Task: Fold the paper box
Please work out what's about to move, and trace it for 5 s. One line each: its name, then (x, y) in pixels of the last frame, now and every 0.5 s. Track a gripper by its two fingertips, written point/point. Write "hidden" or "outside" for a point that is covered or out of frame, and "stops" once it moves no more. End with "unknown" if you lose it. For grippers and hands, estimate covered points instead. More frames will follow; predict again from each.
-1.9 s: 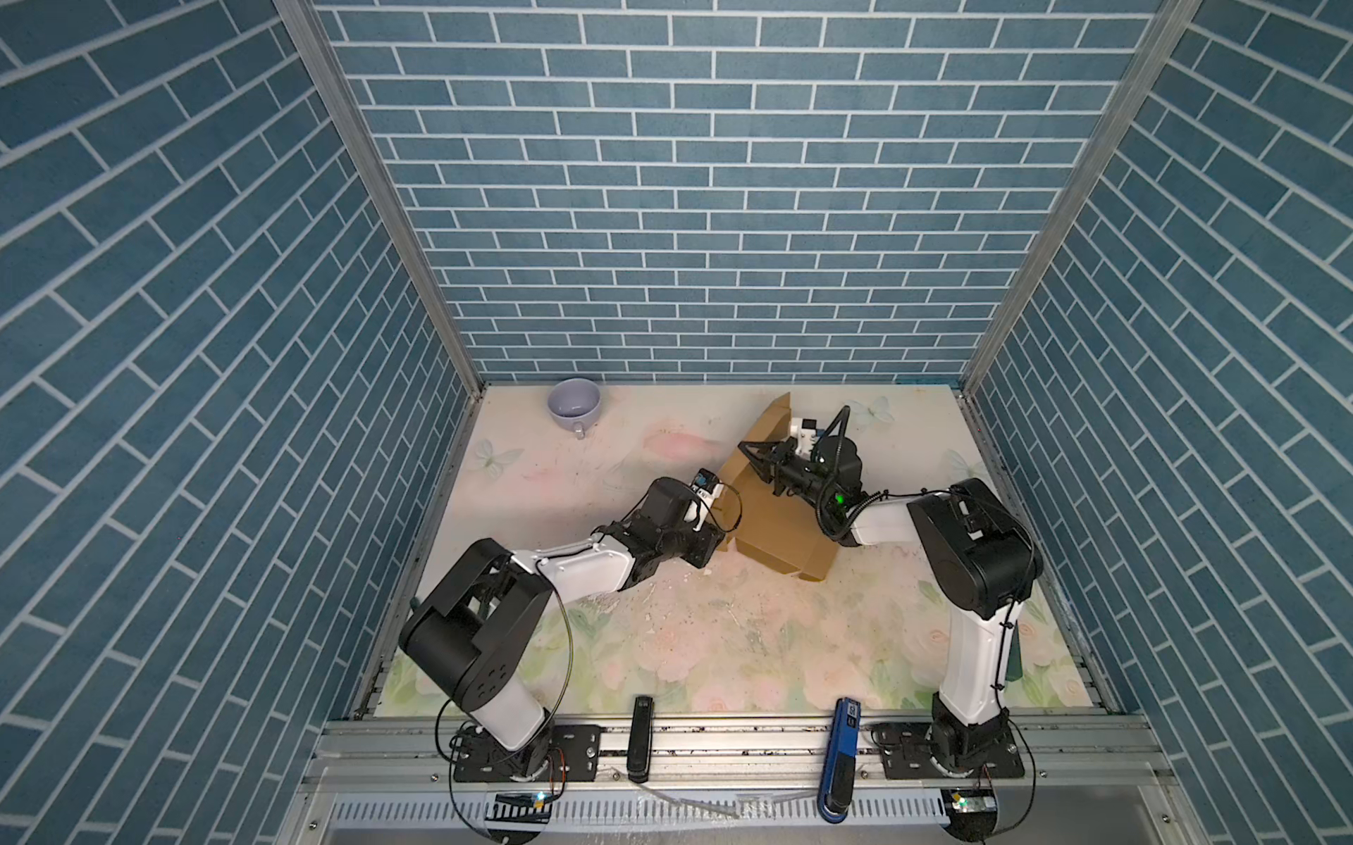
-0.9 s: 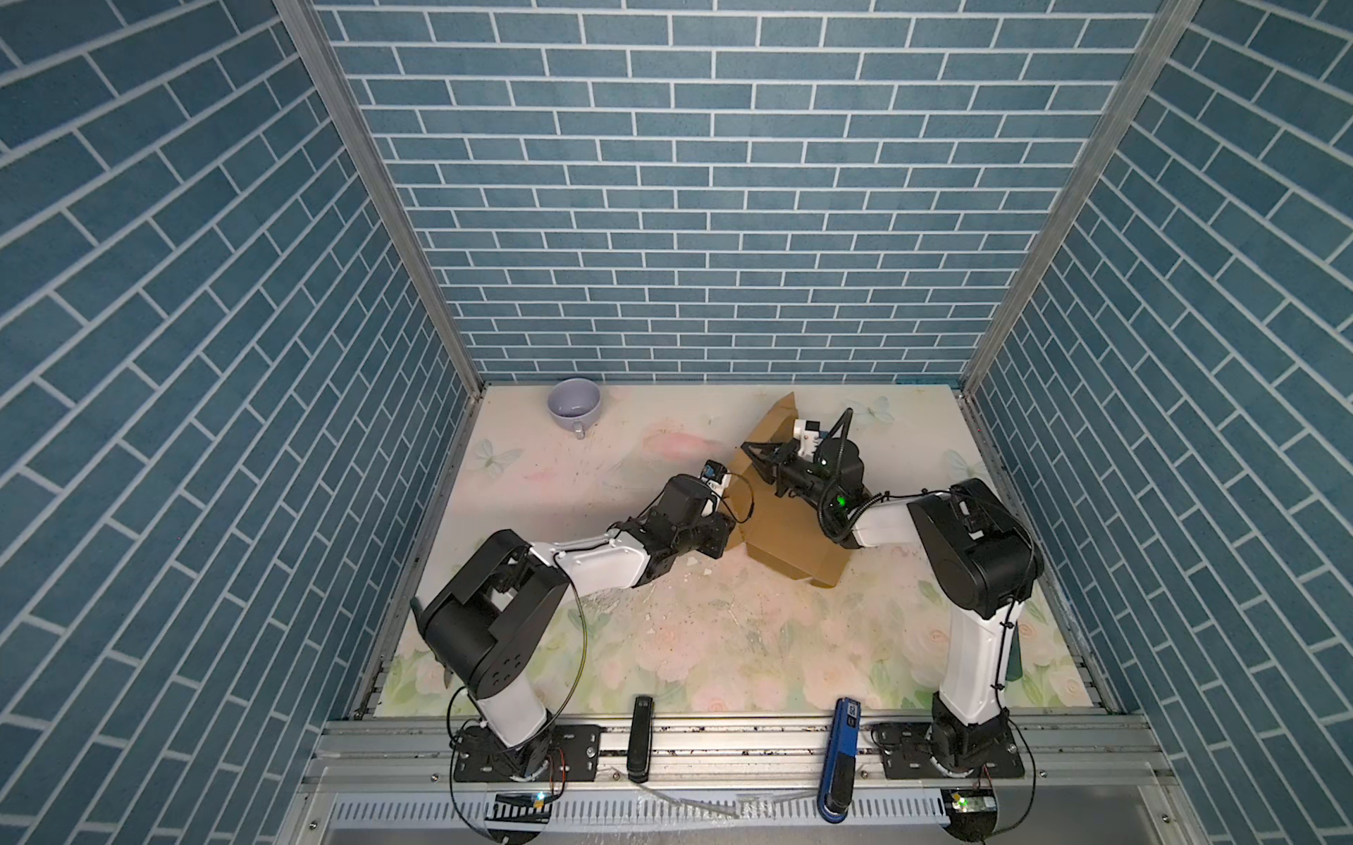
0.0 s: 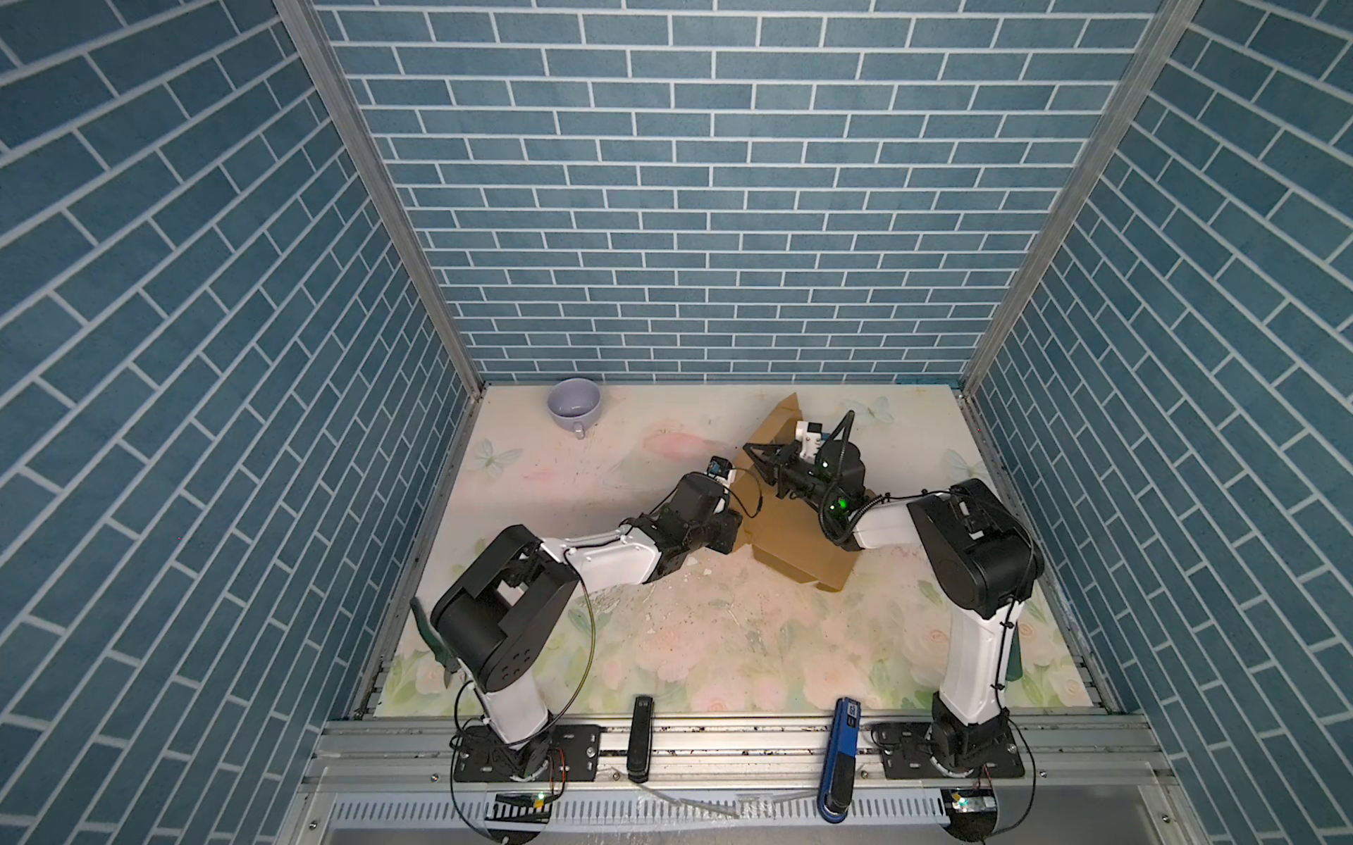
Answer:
robot's right gripper: (744, 447)/(744, 448) (744, 447)/(744, 448) (744, 449)/(745, 449) (750, 451)/(750, 452) (757, 451)/(757, 452) (762, 454)/(762, 455) (766, 458)/(766, 459) (771, 463)/(771, 464) (774, 473)/(775, 478) (770, 461)/(772, 470) (766, 460)/(766, 461)

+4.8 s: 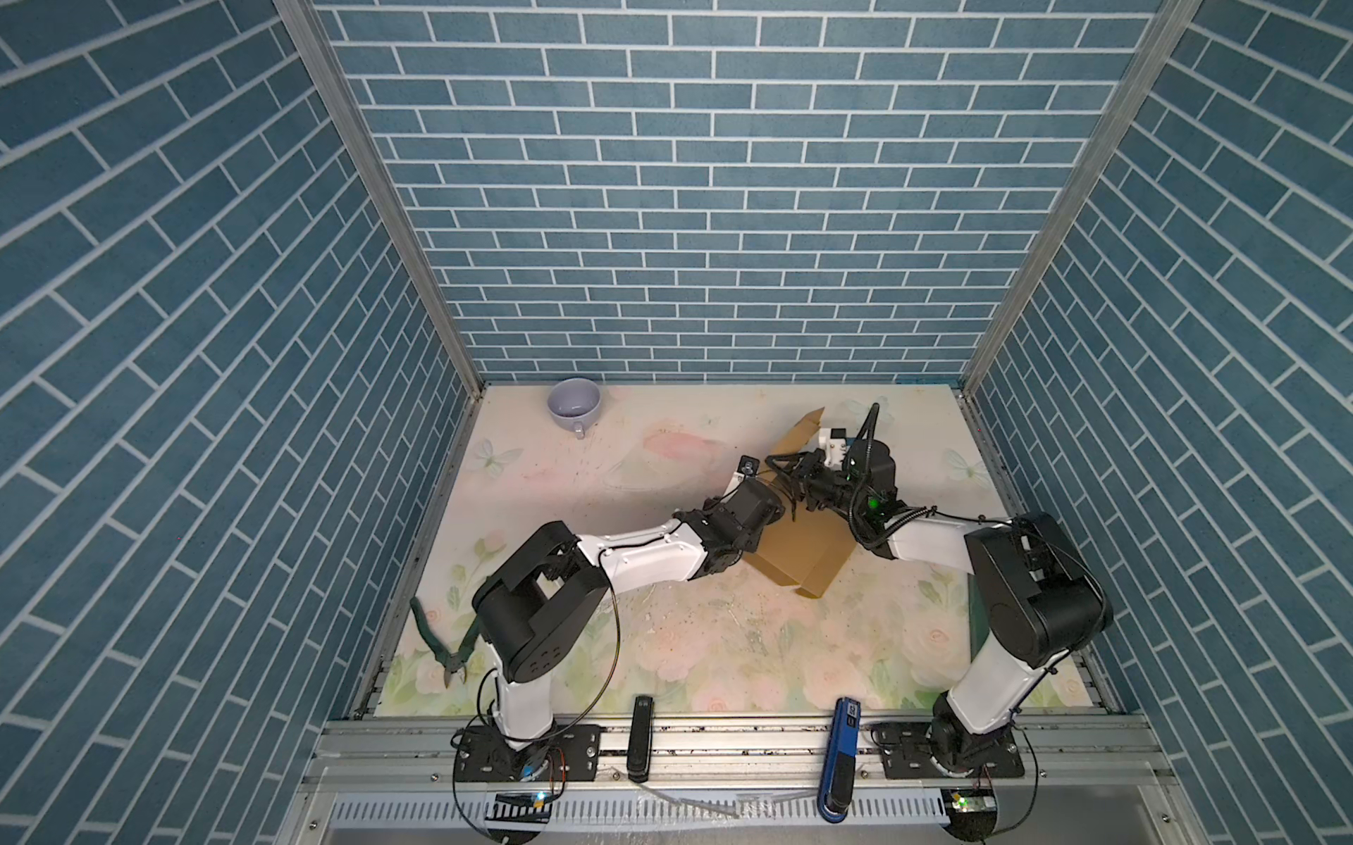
brown cardboard box: (797, 513) (799, 517) (799, 519) (799, 520) (797, 522) (798, 523) (800, 527) (797, 524) (785, 520) (780, 532) (780, 543)
robot's left gripper: (727, 507)/(745, 512) (725, 504)/(746, 510) (727, 502)/(739, 504) (726, 500)/(742, 503) (726, 502)/(744, 505) (727, 503)/(745, 506) (726, 502)/(735, 504) (724, 496)/(732, 498) (710, 475)/(719, 479) (717, 479)/(724, 484) (718, 490)/(725, 495)
robot's right gripper: (767, 459)/(768, 465) (767, 460)/(767, 461) (771, 461)/(772, 462) (773, 460)/(773, 461) (771, 461)/(771, 462) (771, 461)/(771, 462) (771, 461)/(772, 463) (776, 456)/(780, 473) (794, 481)/(811, 489) (813, 488)/(832, 477) (794, 490)/(808, 473)

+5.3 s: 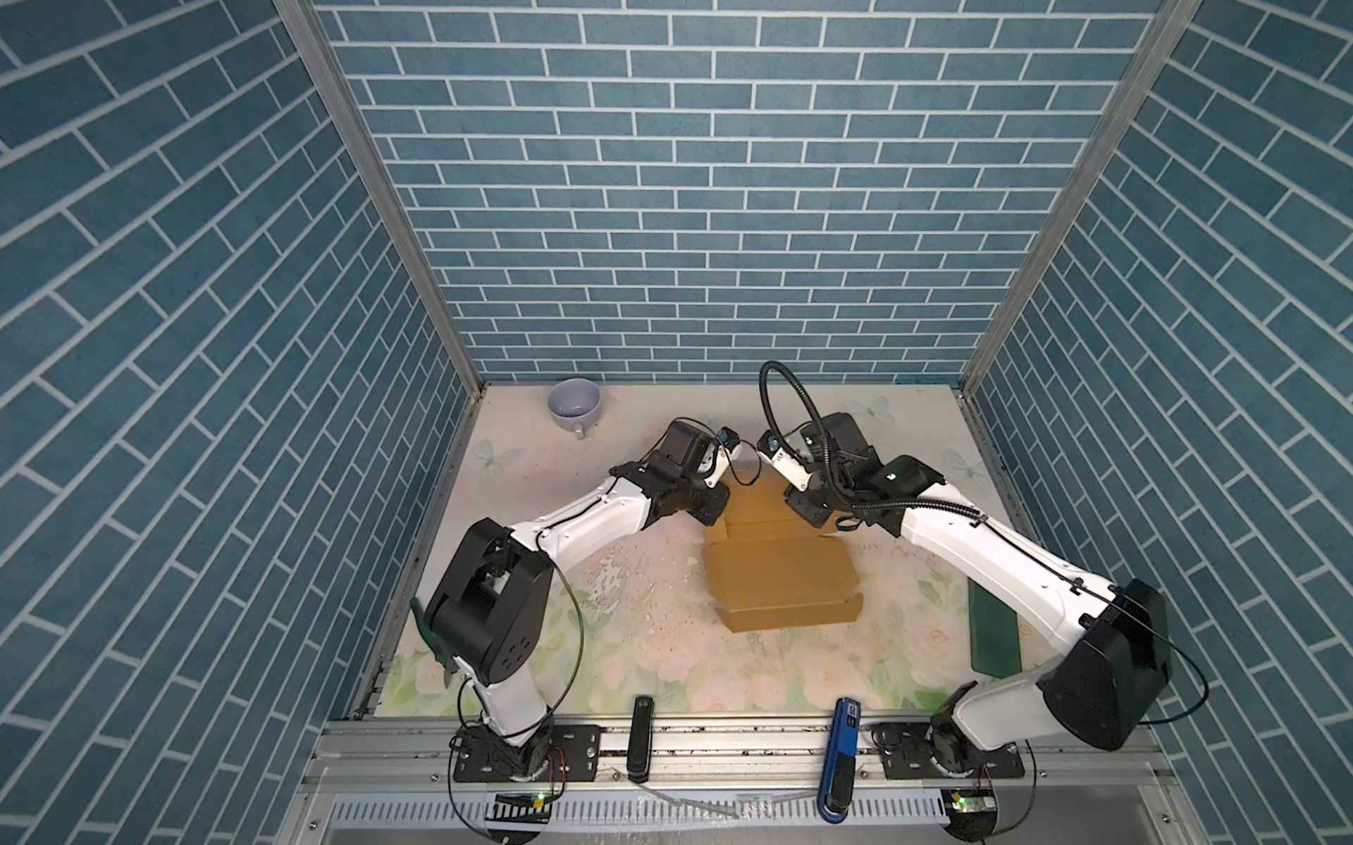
brown cardboard box: (780, 549) (780, 549) (780, 549) (772, 551) (761, 556) (757, 564) (748, 575) (751, 583) (759, 583) (774, 564) (769, 539)
robot's left gripper: (720, 493)/(727, 497) (721, 495)/(728, 499) (718, 495)/(726, 500) (717, 491)/(726, 496) (718, 481)/(732, 489) (714, 482)/(732, 492) (706, 473)/(728, 482) (693, 471)/(719, 481) (661, 473)/(688, 481) (658, 486)/(683, 490) (667, 482)/(691, 486)
robot's right gripper: (789, 493)/(801, 477) (780, 484)/(789, 471) (777, 482)/(784, 471) (777, 478)/(779, 474) (780, 481)/(781, 479) (780, 484)/(780, 482) (780, 488)/(780, 487) (784, 494)/(785, 492) (790, 494)/(790, 493) (793, 477)/(793, 476) (782, 462)/(782, 461)

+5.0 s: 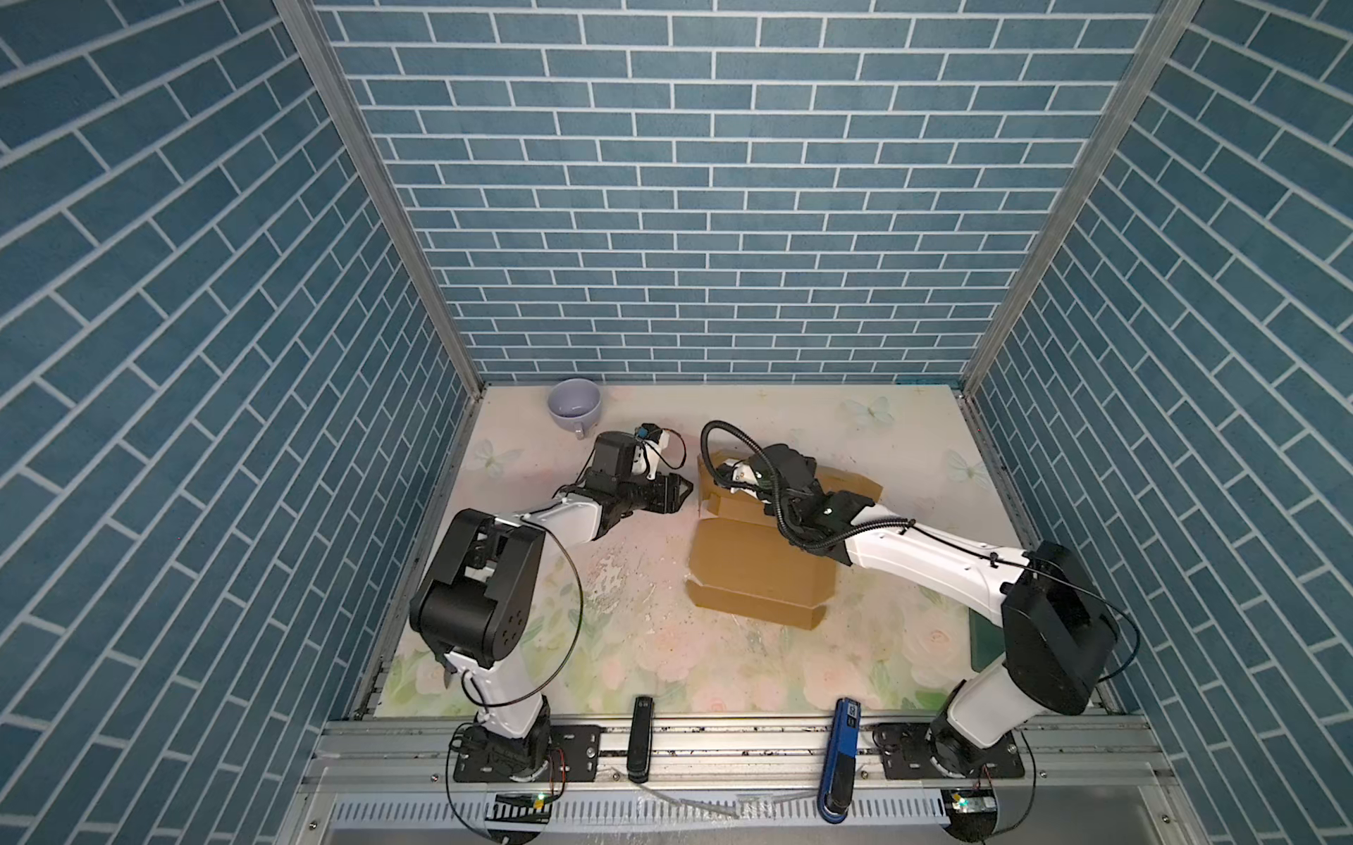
robot's left gripper: (667, 482)/(691, 486) (667, 477)/(692, 482) (671, 482)/(695, 489) (677, 486)/(700, 493) (695, 492)/(715, 500) (698, 492)/(714, 499) (697, 490)/(715, 499) (675, 479)/(695, 490) (690, 477)/(707, 491) (706, 482)/(721, 495) (711, 489)/(725, 502)

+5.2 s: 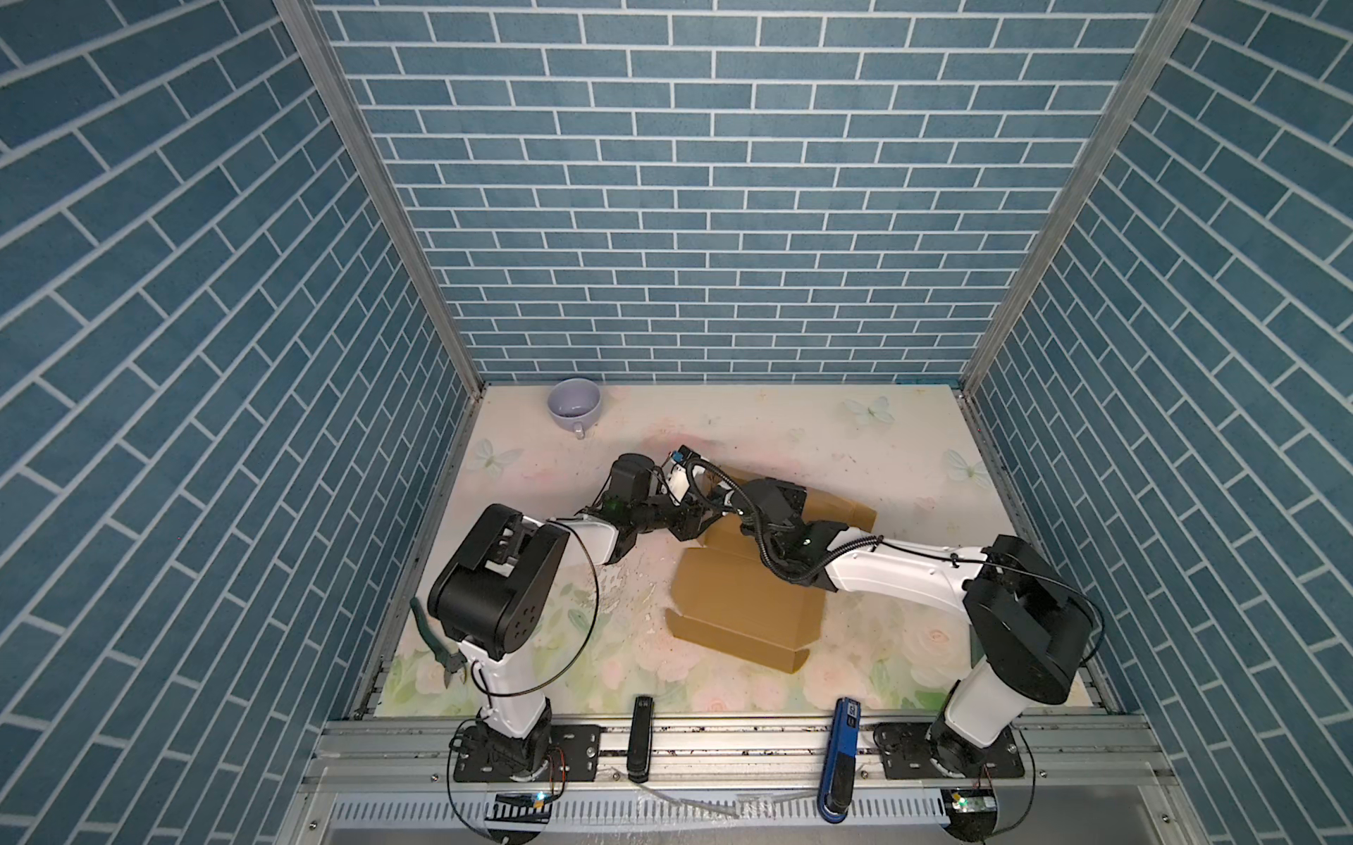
brown cardboard box: (763, 564) (768, 551) (772, 538) (775, 529) (776, 527) (776, 530) (776, 532) (776, 534) (774, 539) (774, 533) (774, 527)
robot's left gripper: (710, 498)/(725, 511) (694, 502)/(712, 514) (671, 484)/(690, 491) (656, 478)/(675, 483) (682, 475)/(702, 481) (695, 491)/(715, 499) (695, 492)/(714, 499) (697, 488)/(700, 490) (693, 487)/(694, 488) (683, 512)/(685, 512) (686, 509)/(687, 509)
robot's right gripper: (779, 484)/(779, 483) (778, 485)/(778, 483) (775, 471)/(775, 469) (778, 459)/(778, 458) (780, 468)/(780, 467) (784, 476)/(784, 475) (784, 478)/(784, 477) (784, 487)/(787, 475) (801, 473)/(821, 449) (794, 452)/(830, 453) (803, 475)/(823, 497)

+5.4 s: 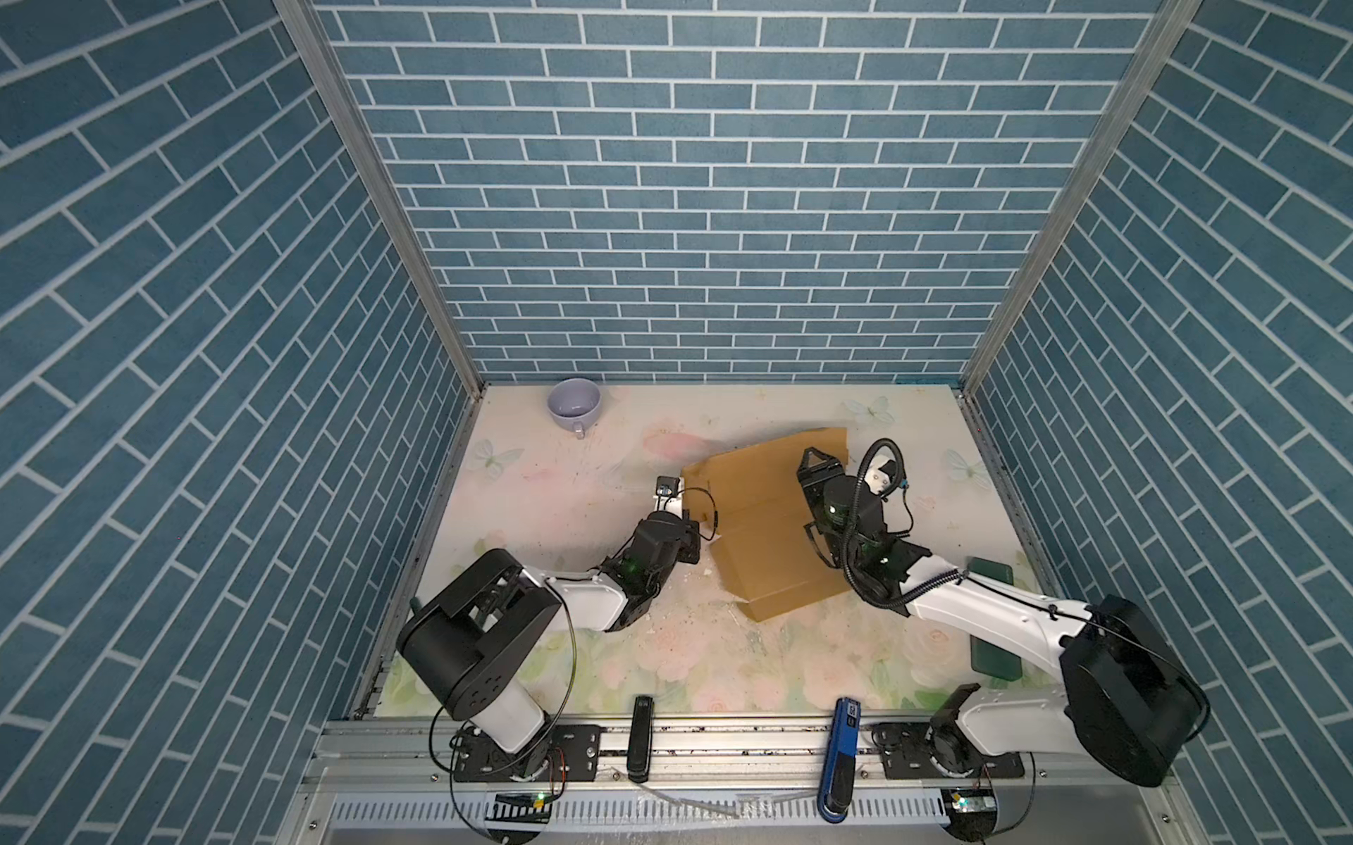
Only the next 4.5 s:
robot's left gripper: (686, 513)/(688, 513) (691, 513)/(692, 514) (697, 515)/(699, 516) (699, 517)/(700, 518) (700, 518)/(702, 518) (696, 519)/(707, 522) (655, 519)/(686, 529) (660, 515)/(692, 529) (678, 504)/(707, 520) (687, 501)/(712, 517)
robot's right gripper: (811, 449)/(820, 475) (803, 441)/(809, 468) (794, 432)/(798, 462) (788, 421)/(791, 449) (783, 435)/(785, 451) stops

